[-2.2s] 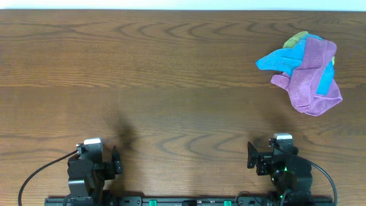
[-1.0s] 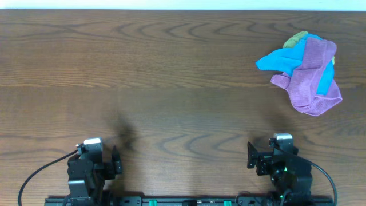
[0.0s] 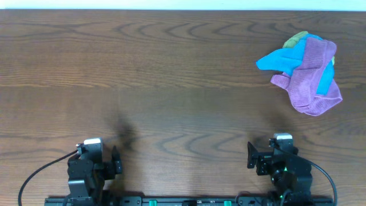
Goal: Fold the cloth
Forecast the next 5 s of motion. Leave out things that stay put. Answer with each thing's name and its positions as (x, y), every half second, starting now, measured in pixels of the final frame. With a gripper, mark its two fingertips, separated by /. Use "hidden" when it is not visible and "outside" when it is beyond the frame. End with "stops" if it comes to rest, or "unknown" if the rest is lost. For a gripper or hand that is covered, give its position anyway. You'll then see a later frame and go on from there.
robot's right gripper: (250, 143)/(280, 141) (250, 143)/(280, 141) (250, 143)/(280, 141) (250, 142)/(280, 140) (251, 131)/(282, 129) (251, 110)/(285, 108) (257, 94)/(292, 95) (284, 80)/(321, 89) (303, 77)/(336, 90) (298, 74)/(325, 85) (309, 76)/(309, 76)

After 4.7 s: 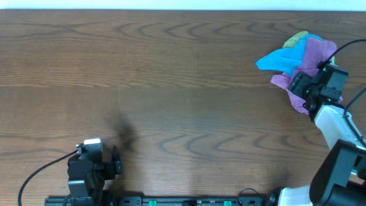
purple cloth: (310, 73) (301, 71) (262, 79) (213, 93) (202, 95) (202, 95) (202, 94) (201, 92) (200, 91) (188, 80) (176, 79)
robot's right gripper: (301, 74)/(320, 82) (305, 70)/(305, 70) (248, 67)/(248, 67) (177, 97)/(184, 94) (165, 104)/(173, 99) (193, 83)/(202, 86) (198, 85)/(208, 93) (197, 79)/(205, 85) (199, 64)/(199, 64) (166, 52)/(167, 52) (136, 62)/(148, 62)

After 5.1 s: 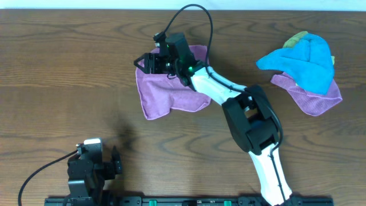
robot's left gripper: (89, 152)/(116, 149) (89, 152)/(116, 149) (89, 152)/(116, 149) (88, 141)/(116, 139) (97, 129)/(124, 128) (126, 116)/(144, 112) (134, 125)/(149, 112) (138, 125)/(152, 111) (139, 118)/(153, 104) (149, 114)/(158, 104) (153, 114)/(153, 114)
robot's right gripper: (140, 65)/(152, 65) (156, 56)/(174, 57) (196, 84)/(216, 91) (203, 96)/(223, 102) (203, 102)/(220, 108) (205, 101)/(215, 105) (206, 100)/(213, 103) (208, 102)/(208, 102) stops

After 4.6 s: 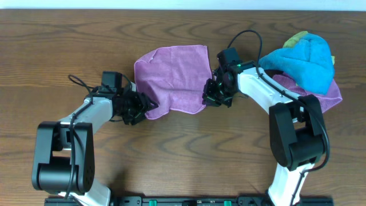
purple cloth: (173, 81) (173, 86) (174, 92) (177, 97) (175, 96) (176, 86) (176, 82) (178, 79) stops
robot's left gripper: (151, 114)/(158, 106) (152, 117)/(152, 117) (142, 121)/(143, 121) (140, 131)/(141, 130) (140, 115)/(140, 115) (137, 88)/(137, 88) (139, 78)/(139, 77) (141, 76)/(141, 75) (133, 79)/(145, 71) (138, 62)/(142, 59) (155, 74)/(156, 74)
robot's right gripper: (207, 102)/(207, 102) (207, 105)/(207, 105) (214, 115)/(214, 115) (219, 118)/(219, 118) (210, 105)/(210, 105) (208, 77)/(208, 77) (210, 70)/(210, 70) (217, 61)/(217, 61) (214, 67)/(225, 67) (214, 69)/(230, 70) (213, 69)/(228, 73)

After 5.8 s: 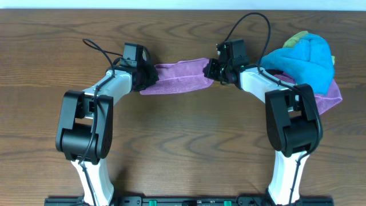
purple cloth: (177, 77) (173, 74) (168, 75) (163, 77) (158, 79) (154, 81) stops
robot's left gripper: (156, 79)/(156, 79) (156, 79)/(156, 79) (156, 79)/(156, 79) (155, 81)/(155, 81) (133, 71)/(133, 71) (123, 72)/(124, 72) (120, 74)/(122, 73) (106, 89)/(124, 75) (116, 100)/(132, 85) (128, 109)/(142, 94) (134, 105)/(149, 91)
robot's right gripper: (209, 69)/(209, 69) (196, 60)/(196, 60) (177, 62)/(177, 62) (159, 71)/(159, 71) (157, 72)/(157, 72) (146, 80)/(150, 79) (133, 80)/(142, 78) (154, 64)/(175, 62) (185, 81)/(210, 76) (218, 104)/(245, 97) (232, 122)/(260, 118)

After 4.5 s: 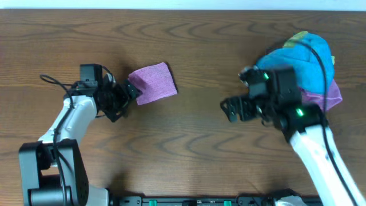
purple cloth: (153, 84) (153, 84) (153, 84) (153, 84) (157, 82) (162, 75) (129, 34) (106, 29) (100, 33) (99, 41) (98, 43)
robot's left gripper: (128, 109)/(142, 94) (134, 105)/(149, 91) (132, 101)/(146, 85) (136, 101)/(149, 84) (147, 88)/(153, 79) (153, 77)/(153, 77) (119, 34)/(119, 34) (96, 30)/(97, 29) (94, 43)/(94, 43) (90, 63)/(99, 44) (84, 66)/(94, 47)
robot's right gripper: (218, 104)/(245, 97) (232, 122)/(260, 118) stops

